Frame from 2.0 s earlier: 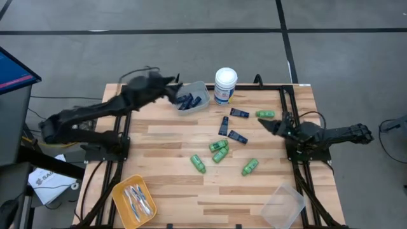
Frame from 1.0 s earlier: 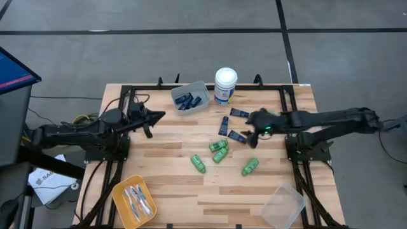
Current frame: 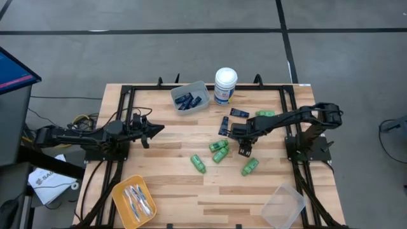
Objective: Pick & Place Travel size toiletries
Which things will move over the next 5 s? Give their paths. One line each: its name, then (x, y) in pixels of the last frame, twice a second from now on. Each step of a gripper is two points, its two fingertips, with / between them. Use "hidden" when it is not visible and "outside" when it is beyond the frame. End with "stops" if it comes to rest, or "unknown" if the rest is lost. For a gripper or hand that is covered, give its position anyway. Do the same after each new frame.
dark blue tube: (236, 136) (236, 134) (223, 115) (198, 94) (186, 95) (185, 99) stops
robot's right gripper: (244, 147)/(246, 140) (244, 146)/(246, 142) (233, 128)/(235, 124) (201, 99)/(203, 95) (195, 103)/(198, 99) (199, 103)/(202, 97) (229, 90)/(233, 81) (251, 102)/(256, 94) (245, 118)/(247, 111) (243, 121)/(245, 114) (243, 119)/(244, 115)

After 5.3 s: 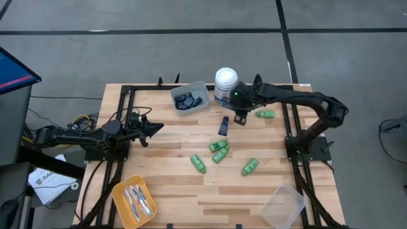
dark blue tube: (231, 105) (196, 90) (184, 99) stops
dark blue tube: (224, 126) (224, 126) (224, 126) (224, 126) (224, 126) (224, 126) (224, 126) (217, 119) (208, 111) (203, 104) (199, 97)
robot's right gripper: (236, 114)/(238, 110) (201, 98)/(203, 93) (198, 98)/(200, 94) (196, 98)/(202, 90) (215, 96)/(224, 87) (230, 115)/(240, 108) (220, 123)/(229, 119) (221, 128)/(228, 124) (213, 122)/(214, 121) (191, 86)/(192, 85) (194, 81)/(195, 80)

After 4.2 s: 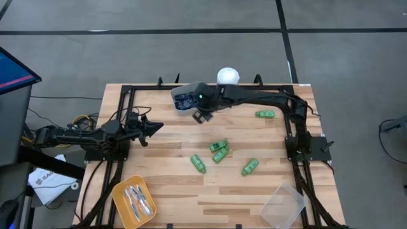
dark blue tube: (205, 108) (201, 101) (198, 94) (198, 95) (195, 95) (195, 93) stops
robot's right gripper: (201, 110)/(202, 109) (194, 79)/(194, 78) (194, 83)/(195, 81) (194, 86)/(196, 85) (193, 94)/(195, 90) (203, 87)/(208, 77) (249, 97)/(254, 88) (257, 111)/(260, 103) (257, 117)/(259, 109) (258, 116)/(260, 111) (257, 109)/(257, 109)

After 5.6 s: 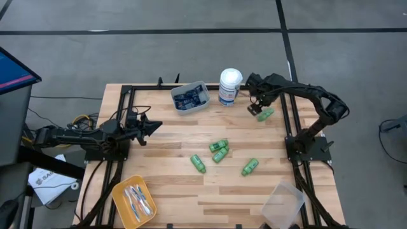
small green bottle: (265, 114) hidden hidden hidden hidden hidden hidden (258, 151) hidden hidden hidden
robot's right gripper: (258, 110)/(266, 104) (253, 117)/(264, 116) (250, 122)/(261, 123) (252, 120)/(262, 125) (253, 116)/(262, 121) (256, 117)/(261, 120) (254, 120)/(257, 121) (255, 144)/(259, 144) (277, 194)/(280, 194) (298, 209)/(302, 208) (293, 207)/(296, 206)

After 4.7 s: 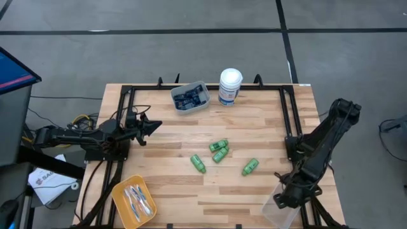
robot's left gripper: (162, 122)/(162, 122) (162, 122)/(162, 122) (162, 122)/(162, 122) (162, 122)/(162, 122) (162, 122)/(162, 122) (162, 122)/(162, 122) (164, 123)/(164, 123) (164, 123)/(164, 123) (162, 122)/(162, 122) (145, 114)/(145, 114) (146, 114)/(146, 114)
robot's right gripper: (297, 208)/(300, 207) (291, 208)/(297, 205) (285, 205)/(294, 198) (256, 172)/(255, 161) (247, 173)/(241, 163) (247, 179)/(241, 169) (246, 179)/(240, 170) (243, 175)/(243, 174) (238, 176)/(237, 173) (244, 178)/(240, 167) (250, 178)/(245, 168)

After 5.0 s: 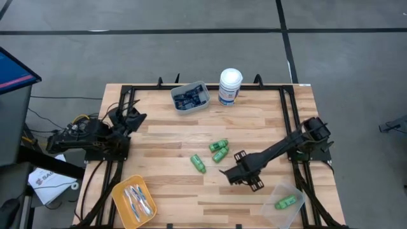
small green bottle: hidden hidden hidden (250, 163) hidden hidden hidden hidden hidden hidden (258, 167)
robot's left gripper: (146, 114)/(146, 114) (155, 121)/(155, 121) (159, 126)/(159, 126) stops
robot's right gripper: (250, 178)/(245, 168) (248, 179)/(244, 170) (244, 169)/(251, 163) (249, 177)/(257, 172) (249, 177)/(258, 173) (247, 176)/(255, 173) (245, 172)/(252, 170) (248, 172)/(251, 171) (250, 171)/(250, 166) (247, 170)/(244, 160) (245, 167)/(245, 167)

